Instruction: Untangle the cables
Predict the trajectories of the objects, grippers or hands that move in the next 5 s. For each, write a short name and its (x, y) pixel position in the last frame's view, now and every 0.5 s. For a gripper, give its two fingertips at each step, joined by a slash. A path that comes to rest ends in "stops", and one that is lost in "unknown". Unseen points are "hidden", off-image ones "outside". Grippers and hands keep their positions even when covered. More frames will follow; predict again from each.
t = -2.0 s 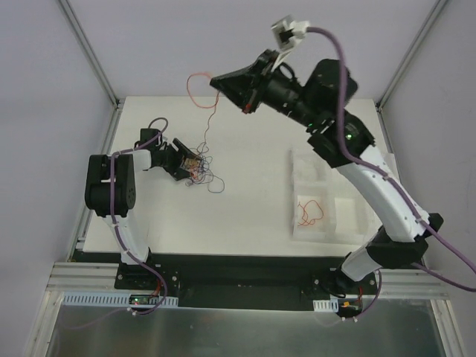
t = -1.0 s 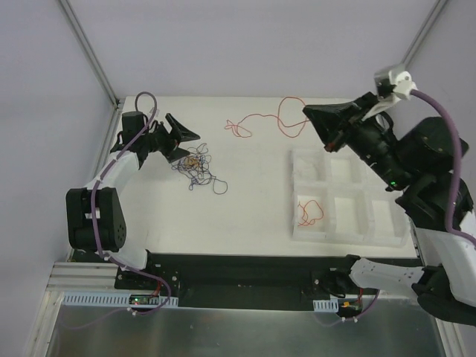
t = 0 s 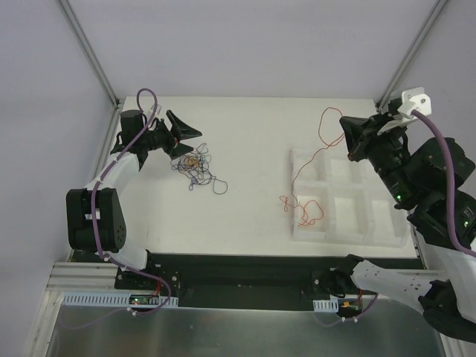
red cable: (312, 155) (326, 165) (310, 199) (310, 207) (310, 211) stops
black cable: (208, 178) (208, 178) (208, 178) (208, 178) (208, 178) (208, 178) (208, 178) (208, 178) (208, 178) (219, 174) (265, 173)
robot's left gripper: (193, 147)/(201, 132) (194, 147)/(201, 132) (195, 147)/(202, 132) (197, 147)/(203, 132) (197, 146)/(203, 132) (193, 150)/(202, 137) (192, 163)/(201, 153) (197, 172)/(208, 164) (198, 175)/(206, 170) stops
robot's right gripper: (342, 117)/(342, 117) (343, 121)/(343, 121) (318, 177)/(318, 177) (313, 203)/(313, 203) (307, 206)/(314, 207) (291, 185)/(308, 184) (212, 172)/(226, 169) (206, 182)/(216, 180) (212, 184)/(212, 184) (229, 178)/(229, 178) (293, 163)/(293, 163)

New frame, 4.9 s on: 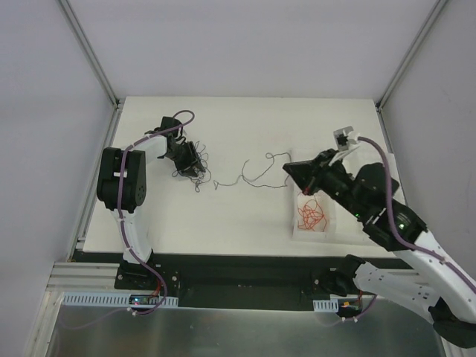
black cable: (257, 173) (318, 176) (326, 166) (347, 141) (369, 116) (372, 136) (359, 176) (354, 200) (351, 208) stops
robot's left gripper: (197, 175)/(204, 171) (195, 174)/(205, 168) (190, 157)/(206, 150) (195, 161)/(210, 154) (198, 160)/(213, 153) (200, 163)/(214, 155) (201, 163)/(215, 155) (202, 163)/(215, 155) (202, 163)/(215, 155) (202, 163)/(215, 155) (186, 159)/(200, 149)
robot's right gripper: (285, 165)/(285, 165) (328, 155)/(328, 155) (337, 135)/(337, 135) (335, 110)/(335, 110) (375, 67)/(375, 67) (381, 104)/(381, 104) (373, 147)/(373, 147) (364, 189)/(364, 189) (355, 202)/(355, 202) (344, 199)/(346, 200) (338, 179)/(357, 186)

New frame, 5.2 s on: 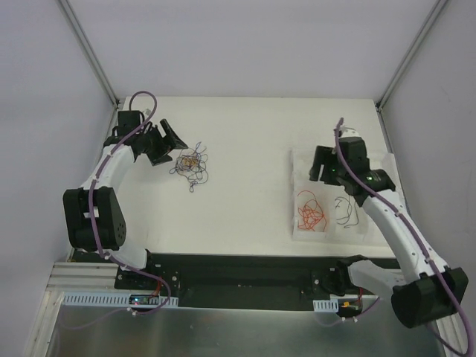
long dark brown cable: (196, 167) (196, 167) (196, 167) (196, 167) (199, 166) (216, 154) (259, 136) (301, 120) (327, 127) (324, 138) (320, 140)
tangle of blue, purple and yellow cables: (190, 164) (190, 164) (190, 164) (191, 164) (192, 166) (192, 166) (192, 164) (191, 162) (187, 158) (168, 159) (158, 161)
robot's left gripper: (173, 157)/(187, 146) (176, 165)/(188, 152) (185, 165)/(196, 153) (188, 166)/(200, 154) (198, 173)/(208, 160) (200, 172)/(204, 165) (196, 171)/(201, 165) (196, 171)/(201, 165) (187, 169)/(192, 162) (169, 166)/(173, 159) (158, 167)/(161, 159)
robot's right gripper: (311, 172)/(331, 175) (212, 166)/(227, 164) (199, 165)/(205, 165) (201, 169)/(201, 169) (206, 180)/(206, 180) (238, 128)/(238, 128) (323, 82)/(323, 82) (372, 79)/(372, 79) (462, 88)/(462, 88) outside outside

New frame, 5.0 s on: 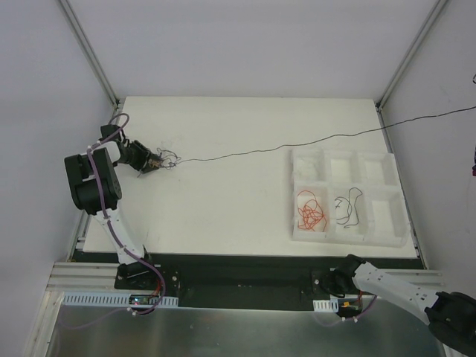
long dark brown cable: (320, 140) (349, 165) (382, 196) (415, 226) (366, 189) (303, 141) (257, 145) (252, 153) (249, 176) (240, 184) (239, 184)
tangle of blue, purple and yellow cables: (158, 161) (152, 162) (148, 163) (143, 164) (150, 162) (158, 160) (156, 164) stops
robot's left gripper: (157, 167)/(161, 160) (147, 168)/(150, 161) (144, 169)/(147, 161) (143, 169)/(145, 162) (155, 166)/(160, 157) (156, 159)/(169, 142) (156, 149)/(170, 136) (156, 150)/(172, 135) stops
robot's right gripper: outside outside outside outside (329, 16)/(329, 16) (327, 28)/(327, 28) (272, 98)/(272, 98) (283, 111)/(283, 111) (235, 135)/(235, 135) (221, 174)/(232, 171) (224, 190)/(237, 177)

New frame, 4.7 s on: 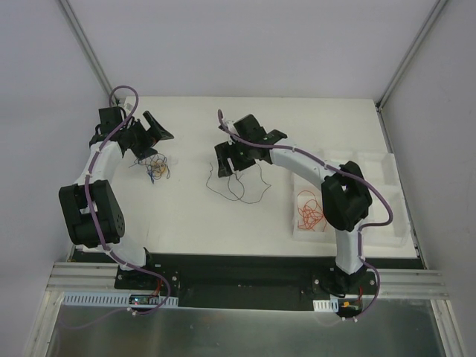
long dark brown cable: (239, 184) (239, 184) (238, 183) (248, 177) (289, 157) (314, 142) (338, 114) (352, 103) (378, 103) (419, 100) (410, 88)
tangle of blue, purple and yellow cables: (155, 166) (155, 166) (155, 166) (155, 166) (158, 164) (157, 164) (155, 172) (154, 180) stops
robot's left gripper: (157, 150)/(173, 136) (159, 150)/(174, 136) (160, 150)/(176, 136) (162, 147)/(178, 134) (160, 141)/(178, 130) (155, 137)/(176, 125) (157, 146)/(179, 136) (161, 159)/(184, 150) (163, 160)/(186, 152) (157, 161)/(181, 154) (159, 162)/(183, 154)
robot's right gripper: (220, 176)/(234, 169) (226, 197)/(237, 182) (227, 197)/(235, 185) (233, 190)/(233, 190) (293, 138)/(293, 138) (325, 119)/(325, 119) (365, 83)/(365, 83) (418, 24)/(418, 24) (426, 4)/(426, 4) outside outside

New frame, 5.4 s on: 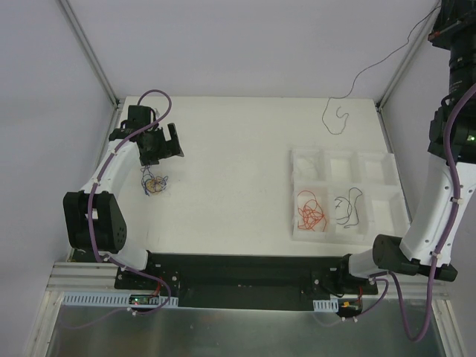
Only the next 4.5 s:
long dark brown cable: (368, 78) (395, 98) (374, 92) (367, 121) (360, 135) (354, 148) (345, 165) stops
robot's right gripper: outside (419, 26)/(419, 26) (441, 4)/(441, 4) (397, 59)/(397, 59) (390, 71)/(390, 71) (373, 115)/(373, 115) (340, 158)/(340, 158) (343, 156)/(343, 156) (335, 164)/(335, 164) (349, 168)/(349, 168)

